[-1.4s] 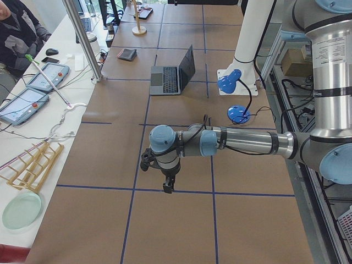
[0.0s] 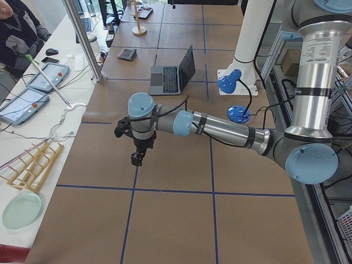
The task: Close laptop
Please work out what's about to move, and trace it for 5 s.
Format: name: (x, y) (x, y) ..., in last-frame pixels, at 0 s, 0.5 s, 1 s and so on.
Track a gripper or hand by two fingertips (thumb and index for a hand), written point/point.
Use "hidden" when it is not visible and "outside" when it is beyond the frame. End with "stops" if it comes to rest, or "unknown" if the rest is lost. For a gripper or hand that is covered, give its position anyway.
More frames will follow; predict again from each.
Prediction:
robot's left gripper: (140, 165)/(150, 149) (144, 149)/(152, 134) (161, 133)/(168, 119) (180, 110)/(186, 97) (192, 97)/(195, 91) (199, 87)/(199, 87) (201, 77)/(201, 77) (201, 74)/(201, 74) (200, 74)/(200, 74) (197, 74)/(197, 74) (194, 74)/(194, 74)
robot's right gripper: (175, 9)/(173, 6) (175, 20)/(174, 18) (183, 35)/(182, 33) (191, 41)/(190, 41) (201, 46)/(200, 45) (202, 47)/(202, 47) (199, 47)/(199, 47) (198, 48)/(198, 48) (193, 46)/(193, 46) (190, 46)/(190, 46) (189, 46)/(189, 46)

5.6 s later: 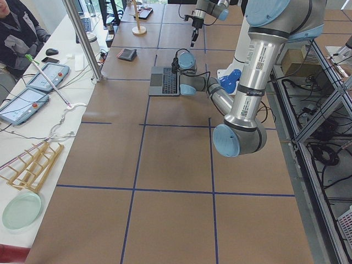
grey laptop: (172, 76) (171, 76) (170, 76) (168, 75) (166, 75) (165, 76) (164, 78) stops
hand on the right: outside outside outside outside (61, 16)/(64, 10) (64, 14)/(67, 10) (54, 19)/(57, 16) (43, 24)/(46, 21) stops
robot's left gripper: (193, 74)/(193, 74) (192, 74)/(192, 73) (184, 72)/(184, 72) (178, 72)/(178, 72) (172, 74)/(172, 74) (165, 78)/(165, 78) (159, 83)/(159, 83) (156, 92)/(156, 92) (154, 94)/(154, 93) (144, 109)/(146, 99) (139, 132)/(146, 120)
robot's right gripper: (192, 47)/(192, 47) (192, 47)/(192, 47) (189, 46)/(189, 46) (181, 46)/(181, 46) (173, 48)/(173, 48) (167, 51)/(167, 51) (161, 57)/(161, 57) (158, 63)/(158, 63) (157, 61)/(157, 61) (155, 46)/(157, 43) (160, 27)/(160, 21)

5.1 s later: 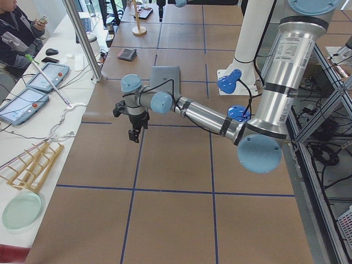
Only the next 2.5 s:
hand on the right: (43, 23)/(47, 21) (44, 20)/(48, 22) (44, 18)/(49, 23) (47, 17)/(52, 22) (70, 18)/(73, 14) (56, 21)/(59, 19)
robot's left gripper: (138, 144)/(146, 131) (155, 178)/(161, 160) (166, 186)/(170, 167) (165, 185)/(170, 166) stops
robot's right gripper: (162, 21)/(161, 16) (172, 6)/(171, 1) (176, 5)/(175, 1) stops

